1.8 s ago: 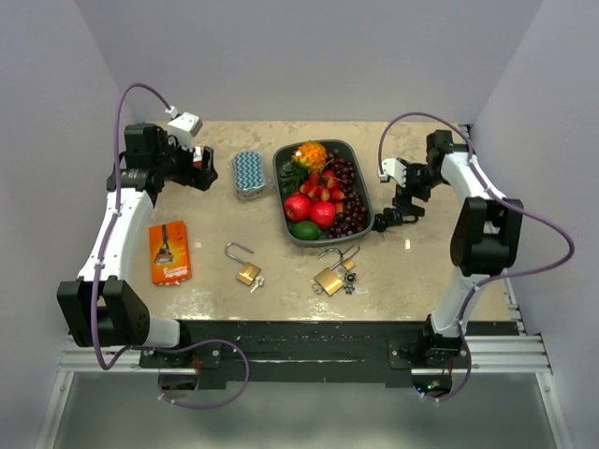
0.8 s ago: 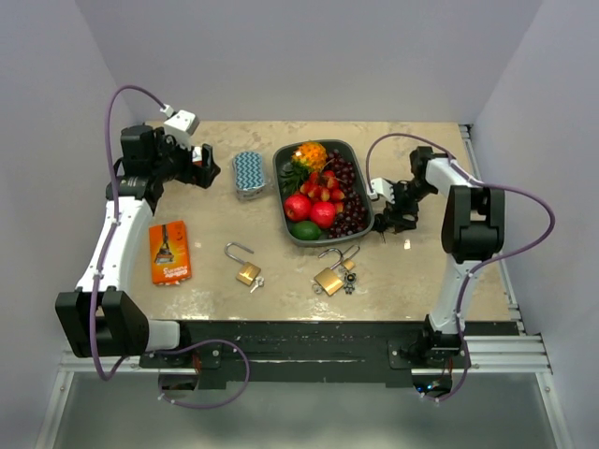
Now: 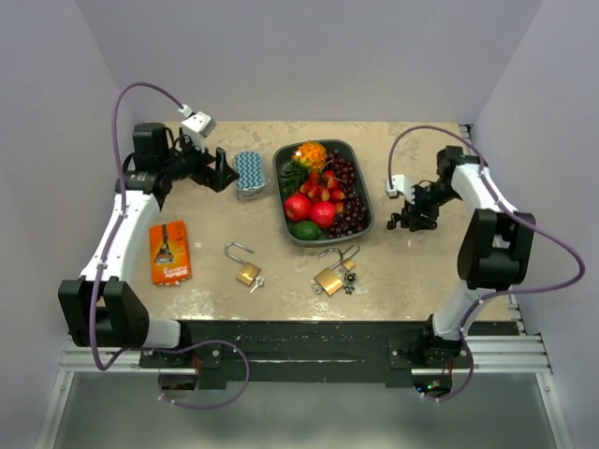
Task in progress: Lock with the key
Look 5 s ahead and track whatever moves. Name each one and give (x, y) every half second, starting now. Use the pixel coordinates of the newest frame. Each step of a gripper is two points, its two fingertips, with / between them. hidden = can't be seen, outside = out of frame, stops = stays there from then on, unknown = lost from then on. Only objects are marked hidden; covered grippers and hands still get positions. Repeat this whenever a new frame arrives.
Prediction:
black padlock: (415, 219) (386, 214) (358, 211) (345, 211) (336, 208) (352, 189) (374, 172) (376, 171) (376, 170) (343, 189) (315, 231)
bunch of black-headed keys: (393, 222) (366, 217) (336, 218) (324, 219) (316, 211) (346, 178) (382, 149) (385, 148) (387, 147) (362, 178) (337, 233)
robot's left gripper: (215, 159)/(239, 174) (277, 181)/(289, 195) (307, 194)/(317, 202) (313, 197)/(323, 206) (279, 178)/(290, 200) (293, 191)/(310, 210) (345, 184)/(363, 200) (365, 184)/(377, 192) (376, 183)/(377, 183) (338, 200)/(339, 201) (296, 239)/(296, 241)
robot's right gripper: (410, 229)/(410, 213) (384, 224)/(384, 206) (349, 218)/(351, 198) (343, 221)/(345, 201) (328, 228)/(332, 213) (343, 175)/(357, 176) (371, 160)/(386, 169) (372, 160)/(387, 169) (373, 157)/(388, 167) (369, 146)/(399, 146) (348, 207)/(367, 181)

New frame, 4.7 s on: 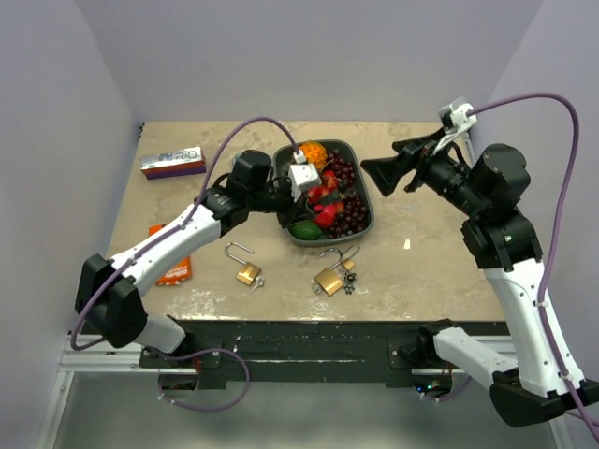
black padlock: (324, 200) (311, 245) (315, 239) (315, 239) (312, 237) (312, 234) (313, 234) (316, 235) stops
bunch of black-headed keys: (348, 195) (332, 250) (334, 246) (336, 245) (338, 243) (336, 243) (337, 244) (339, 242) stops
robot's left gripper: (316, 214)/(316, 215) (292, 240)/(292, 242) (298, 238)/(298, 239) (300, 237)/(300, 239) (299, 235)/(298, 237) (298, 233)/(298, 235) (299, 235)/(299, 236) (305, 236)/(305, 237) stops
robot's right gripper: (363, 159)/(392, 142) (345, 220)/(359, 194) (332, 253)/(336, 220) (324, 254)/(324, 237) (341, 264)/(342, 233) (336, 248)/(337, 238) (330, 242)/(331, 240) (329, 259)/(332, 223) (323, 254)/(325, 217) (322, 247)/(322, 227) (321, 244)/(321, 232)

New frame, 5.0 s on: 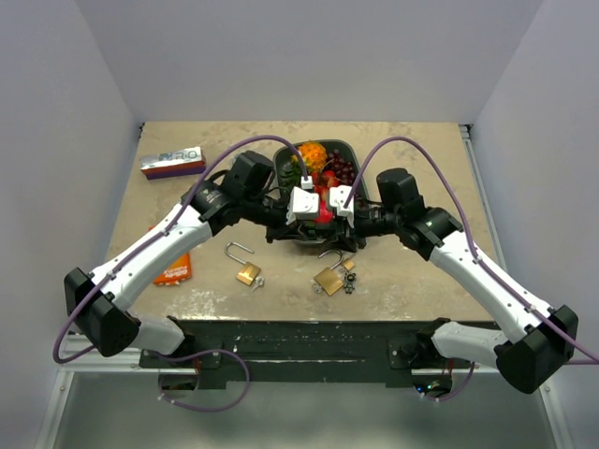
black padlock: (316, 230) (311, 226) (310, 227) (310, 224) (310, 223) (312, 221) (314, 217) (314, 218) (313, 225) (310, 233) (310, 234)
robot's left gripper: (308, 235)/(308, 237) (298, 224)/(298, 229) (292, 219)/(292, 230) (296, 226)/(296, 234) (299, 229)/(299, 230) (305, 228)/(305, 230) (311, 223)/(311, 225) (309, 224)/(309, 225) (305, 229)/(305, 230) (299, 237)/(299, 239) (299, 237)/(298, 238)
robot's right gripper: (321, 244)/(321, 232) (316, 241)/(316, 230) (314, 241)/(315, 231) (312, 237)/(312, 227) (312, 237)/(312, 226) (311, 238)/(311, 227) (309, 234)/(310, 224) (311, 235)/(312, 225) (315, 245)/(316, 220) (328, 243)/(330, 217) (333, 242)/(333, 231)

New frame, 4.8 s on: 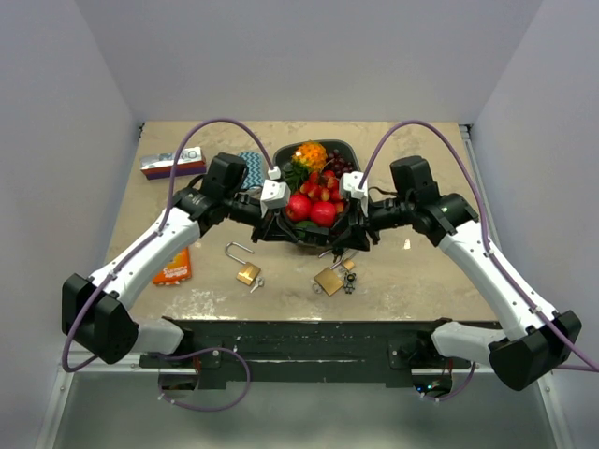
black padlock: (310, 235) (310, 233) (301, 226) (301, 218) (301, 215) (300, 216) (304, 209) (309, 202) stops
bunch of black-headed keys: (337, 249) (338, 245) (371, 232) (413, 172) (432, 156) (435, 156) (435, 155) hidden (435, 155) stops
robot's left gripper: (299, 237)/(298, 238) (299, 236)/(299, 238) (289, 229)/(289, 230) (291, 221)/(291, 223) (289, 220)/(289, 222) (289, 221)/(289, 222) (292, 218)/(292, 219) (299, 209)/(299, 210) stops
robot's right gripper: (333, 244)/(333, 229) (333, 238)/(333, 237) (370, 227)/(370, 227) (424, 159)/(424, 158) (437, 147)/(437, 147) (438, 147)/(439, 147) (420, 146)/(445, 137) (339, 171)/(354, 135) (314, 219)/(315, 182) (313, 221)/(313, 190) (311, 211)/(312, 190)

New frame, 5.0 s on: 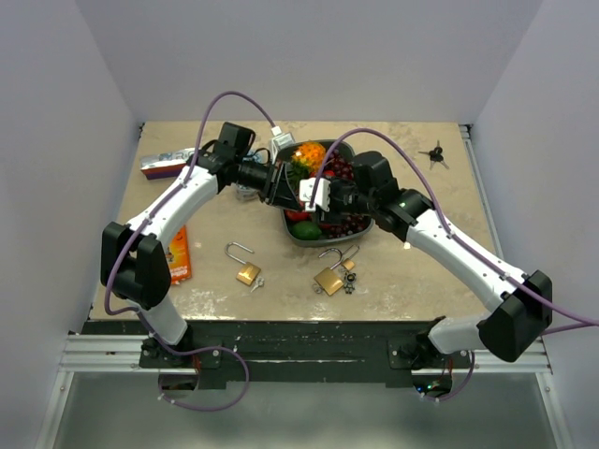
black padlock: (314, 201) (347, 180) (386, 166) (405, 159) (409, 157) stops
large brass padlock: (328, 274) (328, 274) (328, 274) (328, 274) (328, 274) (328, 274) (328, 274) (328, 274) (328, 274) (330, 273) (339, 267)
robot's left gripper: (302, 209)/(303, 209) (269, 167)/(282, 174) (240, 144)/(265, 150) (232, 165)/(257, 172) (230, 165)/(255, 173) (232, 164)/(256, 172) (260, 178)/(279, 197) (302, 255)/(312, 284) (317, 271)/(333, 297) (323, 271)/(336, 288) (320, 274)/(334, 292)
robot's right gripper: (311, 211)/(312, 190) (346, 189)/(355, 173) (393, 168)/(409, 166) (396, 162)/(411, 162) (404, 159)/(418, 159) (398, 153)/(422, 154) (400, 135)/(429, 131) (400, 184)/(430, 182) (408, 186)/(440, 188) (410, 189)/(443, 191) (409, 191)/(442, 193)

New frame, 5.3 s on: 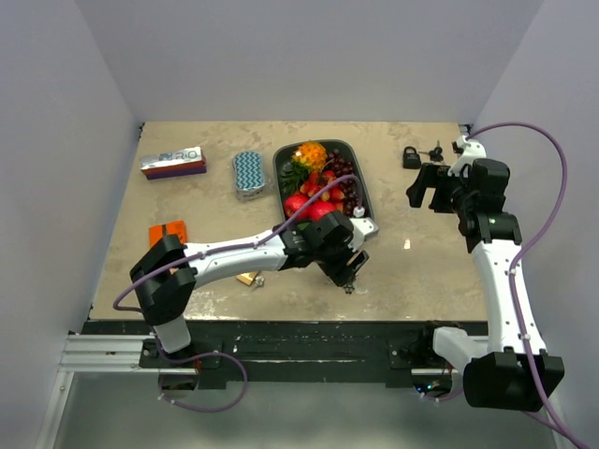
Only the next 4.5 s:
large brass padlock: (344, 264) (363, 165) (369, 154) (370, 152) (370, 154) (367, 157) (354, 179) (335, 201) (325, 214) (320, 219)
robot's left gripper: (337, 260)/(352, 278) (351, 167)/(373, 174) (358, 156)/(380, 155) (360, 158)/(382, 153) (364, 158)/(384, 150) (358, 164)/(380, 154) (297, 151)/(320, 159) (302, 190)/(301, 220) (308, 215)/(306, 226) (307, 222)/(307, 223)
robot's right gripper: (409, 191)/(442, 193) (407, 187)/(439, 189) (385, 184)/(408, 183) (366, 169)/(387, 167) (367, 161)/(376, 161) (369, 166)/(373, 166) (369, 178)/(372, 178) (343, 206)/(344, 206) (335, 218)/(336, 216) (332, 220)/(333, 218)

